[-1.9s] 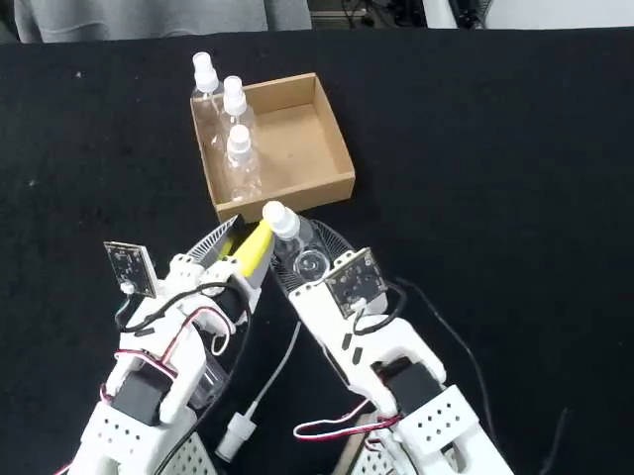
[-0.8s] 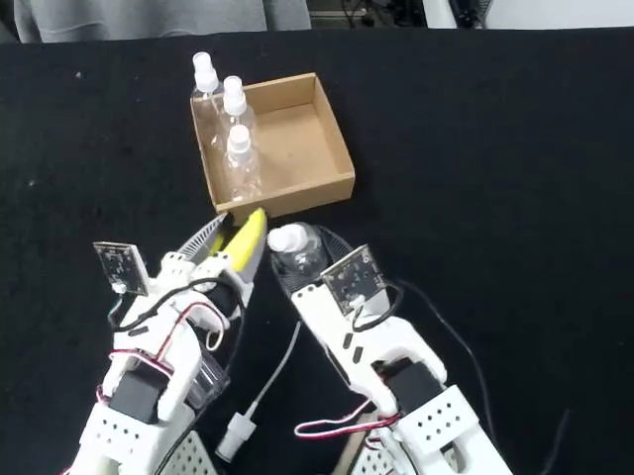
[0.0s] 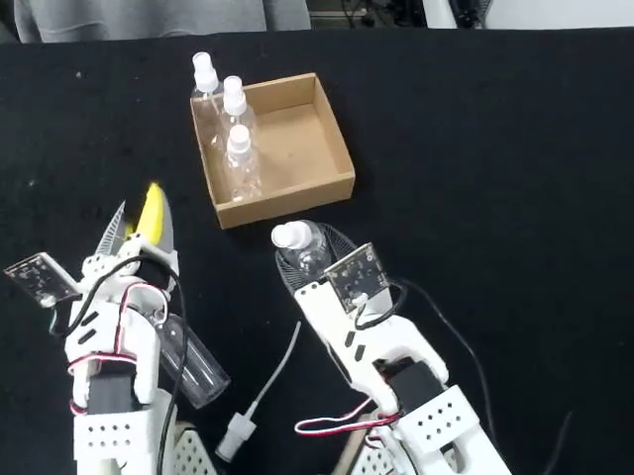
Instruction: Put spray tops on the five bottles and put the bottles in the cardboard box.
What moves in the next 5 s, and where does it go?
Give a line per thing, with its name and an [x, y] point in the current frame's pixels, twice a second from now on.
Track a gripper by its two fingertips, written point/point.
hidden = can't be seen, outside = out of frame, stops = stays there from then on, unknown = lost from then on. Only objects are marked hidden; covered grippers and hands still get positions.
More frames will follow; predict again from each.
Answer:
clear bottle with white spray top: [303, 253] [306, 256] [308, 259] [305, 236] [298, 196] [292, 157] [292, 127] [291, 97] [293, 87] [297, 89] [300, 92]
left gripper: [125, 201]/[154, 182] [124, 214]/[144, 200] [124, 226]/[135, 218] [121, 232]/[129, 226] [117, 233]/[125, 226] [114, 234]/[122, 227] stops
right gripper: [276, 248]/[317, 223] [280, 254]/[319, 228] [283, 259]/[322, 233] [279, 237]/[320, 212] [270, 197]/[314, 172] [263, 158]/[310, 135] [267, 129]/[310, 111] [270, 99]/[309, 88] [273, 88]/[311, 80] [277, 90]/[314, 82] [280, 93]/[316, 85]

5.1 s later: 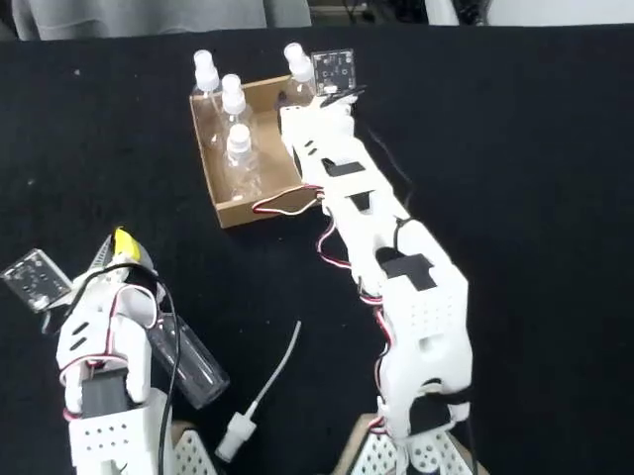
left gripper: [112, 235]/[119, 228] [112, 235]/[119, 228] [113, 235]/[120, 228] [113, 235]/[120, 228] [97, 236]/[105, 228] [82, 237]/[89, 229] [58, 243]/[65, 235] [9, 269]/[13, 259] [0, 285]/[0, 275] [0, 291]/[0, 281] [0, 294]/[0, 283]
right gripper: [280, 93]/[317, 85] [282, 94]/[328, 89] [286, 112]/[333, 104] [287, 117]/[334, 108] [296, 131]/[344, 119] [305, 145]/[354, 130] [301, 169]/[350, 149] [246, 232]/[292, 203] [195, 290]/[231, 255] [170, 341]/[200, 306] [167, 352]/[199, 320]

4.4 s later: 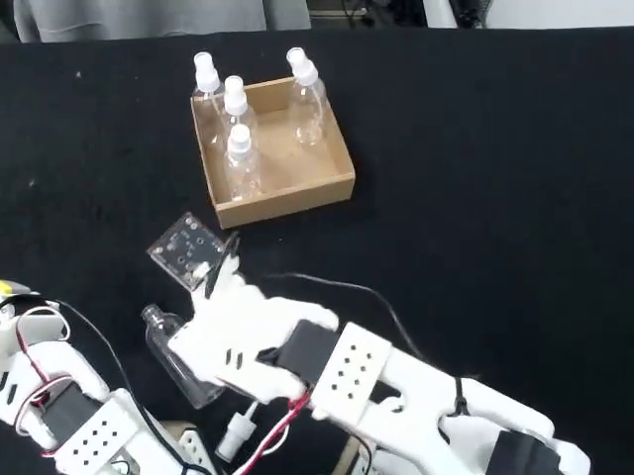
clear plastic bottle: [186, 358] [186, 358] [186, 358] [187, 358] [199, 351] [224, 334] [223, 332] hidden hidden [240, 321] [279, 299]
right gripper: [170, 339]/[200, 303] [168, 350]/[199, 317] [165, 360]/[198, 331] [165, 364]/[198, 337] [175, 355]/[208, 331] [199, 339]/[232, 313] [196, 336]/[226, 308] [183, 324]/[211, 293] [194, 322]/[222, 291] [204, 319]/[234, 289] [252, 297]/[286, 272]

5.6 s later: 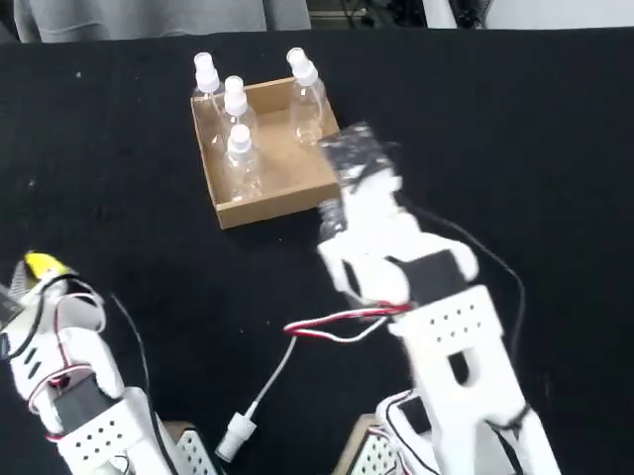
clear plastic bottle: [349, 265] [372, 247] [396, 229] [415, 214] stops
left gripper: [21, 260]/[29, 252] [93, 273]/[108, 268] [164, 285]/[186, 283] [229, 303]/[255, 304] [264, 345]/[284, 353] [272, 354]/[292, 360] [273, 356]/[294, 358] [274, 357]/[296, 356] [268, 354]/[289, 351] [262, 351]/[282, 346] [252, 344]/[271, 338]
right gripper: [326, 256]/[368, 243] [350, 241]/[393, 232] [374, 225]/[418, 220] [393, 212]/[439, 210] stops

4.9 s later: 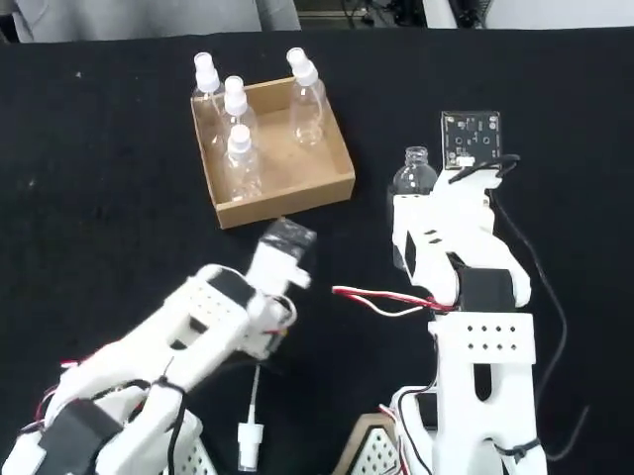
white spray top with tube: [252, 412] [245, 408] [238, 404] [231, 400] [231, 400] [231, 400] [231, 400] [231, 400] [231, 398] [222, 382] [211, 362]
left gripper: [258, 348]/[276, 342] [229, 325]/[250, 318] [200, 301]/[224, 294] [171, 277]/[197, 270] [184, 299]/[217, 287] [192, 324]/[230, 312] [200, 341]/[223, 331] [203, 342]/[218, 335] [190, 328]/[204, 321] [172, 314]/[185, 306] [155, 302]/[165, 292]

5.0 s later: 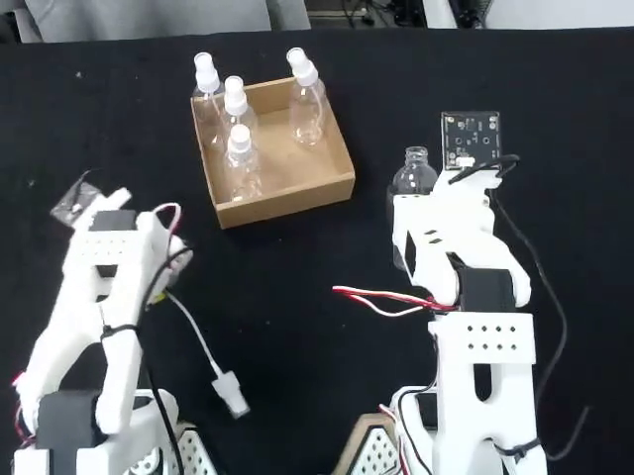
white spray top with tube: [211, 362] [179, 340] [153, 335] [132, 330] [134, 326] [134, 326] [134, 326] [134, 326] [134, 326] [134, 326] [131, 332]
left gripper: [155, 302]/[165, 292] [107, 300]/[117, 289] [64, 305]/[74, 296] [27, 306]/[40, 294] [20, 293]/[49, 265] [49, 284]/[86, 267] [96, 297]/[127, 293] [119, 323]/[147, 321] [127, 348]/[154, 350] [145, 353]/[171, 351] [157, 356]/[179, 352]

